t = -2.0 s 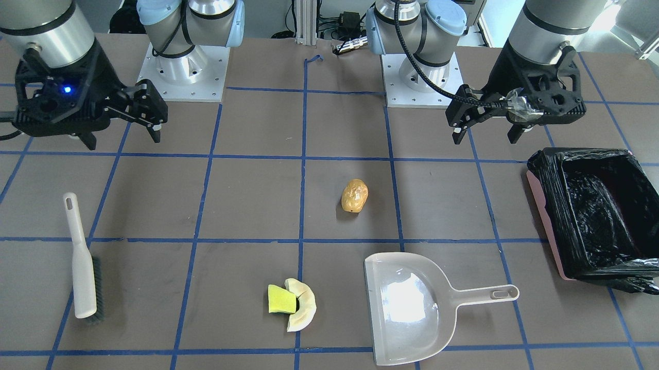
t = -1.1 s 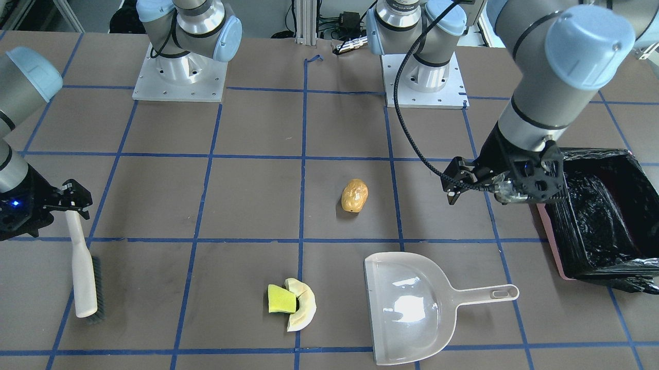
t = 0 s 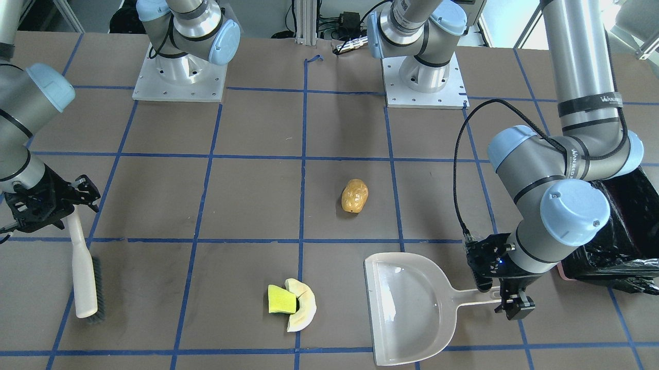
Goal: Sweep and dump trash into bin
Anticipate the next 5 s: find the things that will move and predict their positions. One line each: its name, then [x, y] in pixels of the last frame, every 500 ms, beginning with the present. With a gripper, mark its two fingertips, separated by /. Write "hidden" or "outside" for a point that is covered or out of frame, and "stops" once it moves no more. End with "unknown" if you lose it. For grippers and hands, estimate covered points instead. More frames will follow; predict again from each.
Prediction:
white hand brush: [82, 263] [94, 263] [116, 262] [139, 262] [165, 265] [199, 276] [233, 288] [256, 290] [277, 291] [301, 293] [332, 298]
pale plastic dustpan: [421, 305] [421, 305] [421, 305] [421, 305] [420, 304] [418, 300] [416, 297] stops
yellow sponge piece: [281, 299] [281, 299] [281, 299] [281, 299] [281, 299] [281, 299] [281, 299] [292, 299] [305, 300] [325, 303] [358, 308]
pale curved fruit slice: [303, 305] [303, 305] [303, 305] [303, 305] [303, 305] [303, 305] [303, 305] [312, 307] [324, 310] [342, 314] [374, 323]
robot's left gripper: [497, 310]/[481, 269] [491, 314]/[479, 275] [489, 307]/[481, 285] [488, 304]/[483, 290] [485, 305]/[482, 290] [484, 301]/[481, 287] stops
robot's right gripper: [97, 210]/[62, 226] [86, 217]/[71, 224] [77, 215]/[64, 220] [114, 205]/[100, 207] [187, 206]/[174, 206] [232, 226]/[220, 226] [249, 234]/[237, 234] [262, 238]/[251, 238] [283, 238]/[272, 237] [311, 241]/[300, 241] [343, 245]/[332, 245]

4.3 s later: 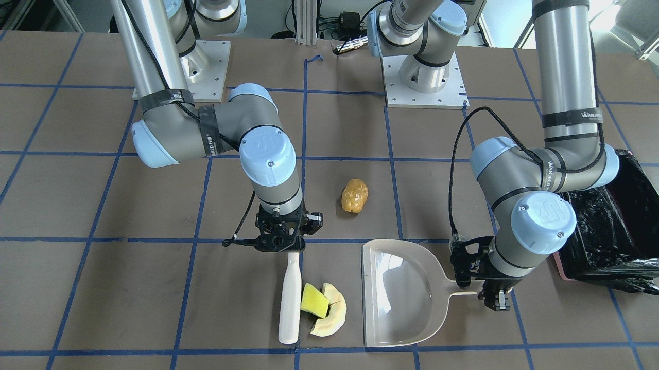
white hand brush: [291, 291] [324, 299] [347, 288] [368, 275] [369, 259] [346, 228] [313, 186] [318, 181] [332, 183] [349, 185] [371, 188]
pale plastic dustpan: [415, 293] [415, 293] [415, 293] [416, 293] [418, 293] [425, 278] [433, 249] [428, 231] [420, 214] [414, 202] [415, 202]
brown potato: [354, 195] [354, 195] [354, 195] [354, 195] [354, 195] [354, 195] [354, 195] [357, 196] [359, 197] [368, 196] [391, 193]
yellow sponge piece: [314, 300] [350, 308] [371, 305] [390, 300] [400, 298] [408, 284] [418, 256] [414, 238] [406, 222] [404, 211] [413, 211]
pale curved fruit slice: [332, 311] [367, 321] [383, 325] [397, 327] [404, 327] [410, 311] [418, 282] [413, 261] [405, 242] [400, 229] [403, 228]
robot's left gripper: [481, 297]/[478, 283] [482, 297]/[479, 283] [482, 297]/[480, 283] [483, 297]/[480, 283] [484, 297]/[481, 282] [491, 291]/[487, 276] [502, 258]/[499, 245] [480, 216]/[478, 205] [472, 206]/[469, 196] stops
robot's right gripper: [301, 238]/[289, 238] [335, 247]/[323, 247] [360, 236]/[349, 236] [382, 226]/[371, 224] [389, 213]/[378, 212] [359, 187]/[348, 185] [327, 144]/[316, 142] [336, 127]/[326, 125] [343, 137]/[333, 135] [360, 150]/[350, 149] [385, 152]/[375, 151]

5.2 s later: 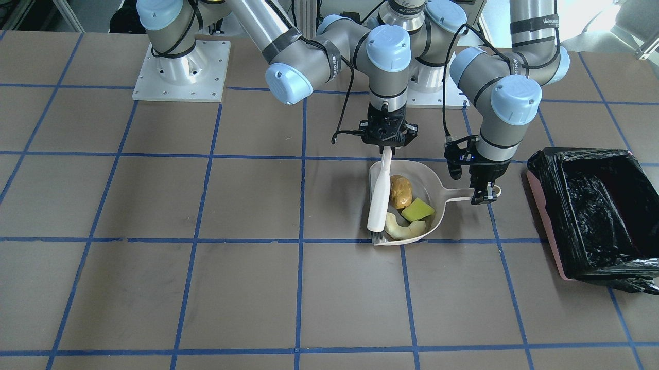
white hand brush: [380, 189] [379, 186] [333, 199] [256, 223] [181, 246] [140, 257] [98, 268] [81, 270] [85, 266] [88, 263] [89, 262]
pale plastic dustpan: [415, 201] [416, 203] [448, 203] [501, 202] [554, 199] [595, 186] [635, 173] [654, 168] [654, 168] hidden [657, 175]
brown potato: [399, 191] [404, 191] [437, 188] [490, 183] [543, 178] [587, 166] [631, 154] [611, 164] [568, 180] stops
yellow sponge piece: [417, 211] [418, 213] [452, 212] [509, 209] [561, 206] hidden hidden hidden [654, 191] hidden [632, 227]
pale curved fruit slice: [404, 228] [405, 229] [442, 228] [503, 227] [559, 225] hidden hidden hidden [592, 245] [584, 249] [584, 249]
robot's left gripper: [473, 204]/[471, 193] [473, 205]/[471, 194] [478, 211]/[475, 200] [521, 217]/[514, 205] [615, 193]/[604, 182] outside outside outside outside outside outside
robot's right gripper: [392, 152]/[382, 151] [397, 149]/[386, 147] [369, 145]/[358, 144] [301, 158]/[289, 156] [204, 189]/[191, 187] [104, 222]/[90, 221] [91, 226]/[78, 226] [103, 223]/[91, 223] [104, 221]/[92, 220] stops

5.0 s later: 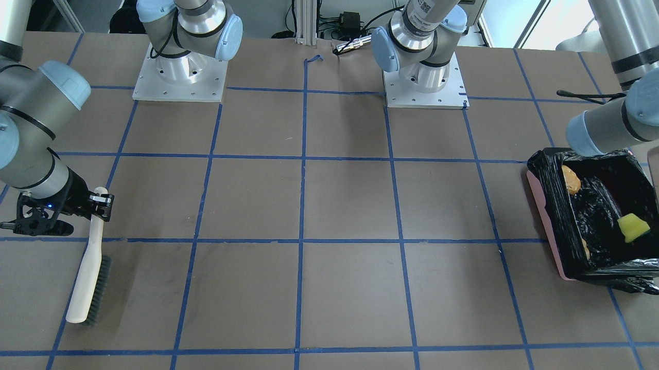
pale plastic dustpan: [657, 175] [655, 244] [623, 294] [568, 310] [512, 304] [456, 298] [423, 291] stops
robot's left gripper: outside outside outside [658, 304]/[644, 288] [544, 309]/[535, 294] [497, 309]/[492, 294] [486, 300]/[484, 285] [492, 298]/[489, 284] [492, 297]/[489, 283] [497, 304]/[489, 270] [490, 276]/[467, 242]
robot's right gripper: [108, 218]/[96, 218] [111, 219]/[96, 218] [114, 219]/[91, 218] [104, 221]/[72, 220] [99, 208]/[55, 206] [133, 186]/[87, 180] [171, 169]/[125, 163] [185, 158]/[137, 153] [186, 156]/[138, 151] [172, 147]/[120, 142] [159, 131]/[103, 124]

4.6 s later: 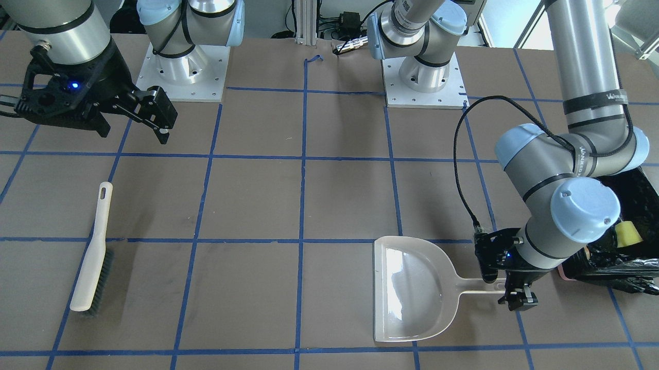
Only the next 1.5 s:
robot's left gripper: [500, 301]/[490, 267] [483, 261]/[453, 229] [472, 176]/[423, 159] [473, 121]/[426, 123]
robot's right gripper: [165, 141]/[111, 134] [159, 130]/[104, 123] [171, 129]/[114, 123] [182, 124]/[124, 121]

